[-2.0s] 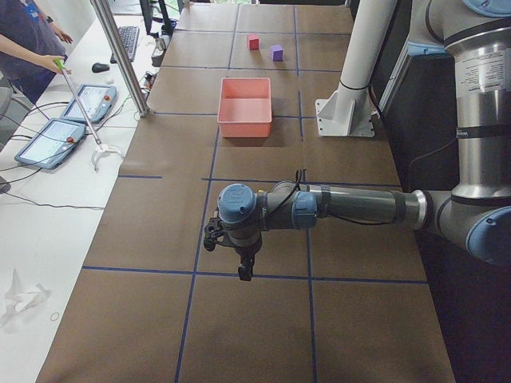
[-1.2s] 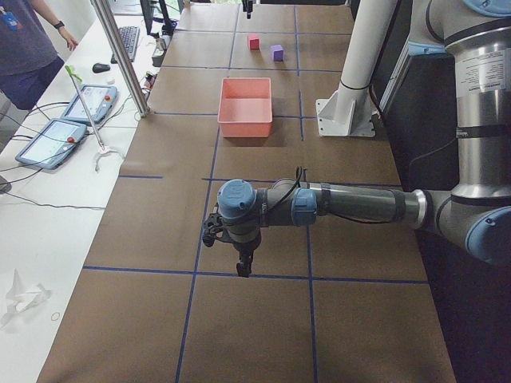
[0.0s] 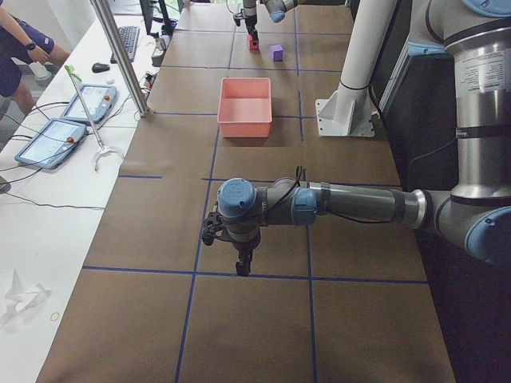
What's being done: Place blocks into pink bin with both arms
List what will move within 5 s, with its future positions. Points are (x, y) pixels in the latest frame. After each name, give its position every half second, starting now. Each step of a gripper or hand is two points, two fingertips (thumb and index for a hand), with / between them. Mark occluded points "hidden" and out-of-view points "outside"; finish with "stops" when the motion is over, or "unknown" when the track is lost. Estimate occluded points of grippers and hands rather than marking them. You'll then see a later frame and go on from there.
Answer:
red block: (253, 42) (249, 48) (246, 54) (242, 60) (242, 84) (241, 109) stops
left gripper: (242, 276)/(244, 269) (241, 273)/(243, 266) (240, 270)/(242, 263) (239, 267)/(241, 260) (226, 246)/(229, 240) (213, 224)/(217, 219) (220, 217)/(223, 211) (228, 210)/(230, 204) (232, 211)/(231, 203) (236, 211)/(232, 202) (240, 212)/(233, 202)
right gripper: (255, 45)/(253, 40) (251, 51)/(249, 46) (247, 57)/(246, 52) (242, 64)/(242, 58) (241, 74)/(242, 69) (240, 85)/(241, 81) (232, 62)/(233, 59) (224, 38)/(224, 35) (224, 32)/(224, 28) (225, 26)/(225, 23) (225, 20)/(226, 17)
hand on the right: (43, 63)/(50, 61) (37, 62)/(43, 62) (30, 61)/(36, 62) (24, 61)/(30, 63) (25, 61)/(31, 64) (27, 62)/(33, 65) (29, 64)/(35, 66) (30, 66)/(37, 68) outside outside outside

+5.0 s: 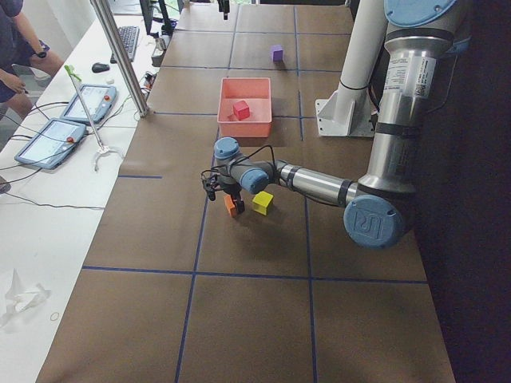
orange block: (235, 203) (232, 171) (228, 139) (225, 107) (247, 112) (257, 112) (260, 112) (260, 112) (260, 112) hidden hidden
left gripper: (240, 212)/(233, 202) (237, 179)/(231, 170) (233, 146)/(229, 138) (229, 113)/(227, 106) (248, 98)/(249, 93) (251, 98)/(253, 93) (252, 100)/(255, 94) (252, 102)/(255, 97) (253, 107)/(255, 102) (252, 132)/(254, 127) (251, 158)/(254, 153)
right gripper: (225, 20)/(226, 17) (233, 20)/(233, 16) (240, 19)/(240, 16) (247, 19)/(247, 16) (260, 24)/(259, 21) (271, 36)/(270, 33) (277, 47)/(276, 43) (278, 54)/(278, 49) (278, 54)/(278, 49) (270, 57)/(270, 52) (262, 61)/(262, 56)
hand on the left: (24, 85)/(27, 93) (22, 76)/(23, 84) (20, 67)/(19, 75) (18, 58)/(14, 66) (15, 61)/(12, 68) (16, 61)/(13, 68) (20, 61)/(18, 68) (25, 62)/(23, 69) (28, 62)/(20, 69) (30, 63)/(23, 71) (30, 65)/(26, 73)
hand on the right: outside outside outside (54, 51)/(59, 53) (57, 53)/(61, 55) (57, 53)/(61, 56) (57, 53)/(62, 56) (57, 52)/(62, 54) (51, 45)/(56, 49) (49, 46)/(52, 49) (49, 47)/(48, 50)

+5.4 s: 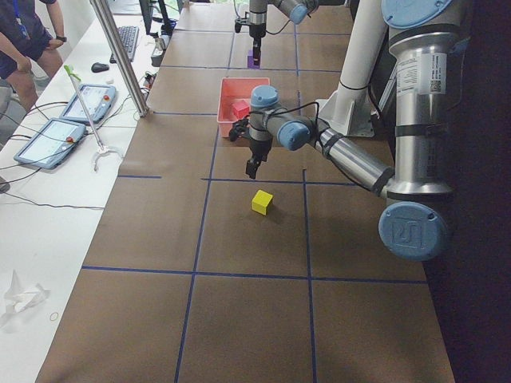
purple block: (254, 59) (255, 82) (256, 97) stops
yellow block: (263, 202) (263, 202) (263, 202) (263, 202) (263, 198) (264, 194) (261, 179) (251, 133) (243, 101) (242, 110) (241, 117)
left gripper: (250, 178)/(254, 174) (253, 188)/(258, 184) (256, 198)/(261, 193) (259, 206)/(265, 199) (259, 203)/(266, 195) (260, 200)/(266, 191) (258, 185)/(263, 176) (250, 139)/(252, 131) (242, 108)/(242, 101) (236, 120)/(238, 115) (231, 142)/(234, 137)
right gripper: (256, 65)/(255, 58) (255, 71)/(255, 66) (253, 73)/(254, 69) (250, 63)/(250, 59) (249, 61)/(249, 57) (248, 58)/(248, 54) (247, 51)/(248, 47) (247, 32)/(248, 28) (248, 18)/(248, 14) outside outside
hand on the left: (31, 65)/(29, 75) (31, 69)/(27, 77) (30, 73)/(26, 80) (30, 78)/(26, 85) outside outside outside outside outside outside (10, 12)/(6, 23)
hand on the right: (48, 48)/(45, 50) (50, 53)/(52, 56) (48, 55)/(53, 59) (39, 52)/(43, 55) outside outside outside outside (83, 33)/(96, 29) (85, 36)/(100, 31) (87, 39)/(102, 32)

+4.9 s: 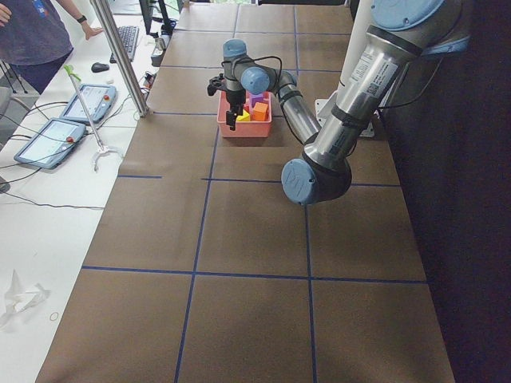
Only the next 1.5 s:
left gripper: (231, 130)/(234, 125) (232, 180)/(235, 175) (233, 231)/(235, 224) (234, 266)/(236, 259)

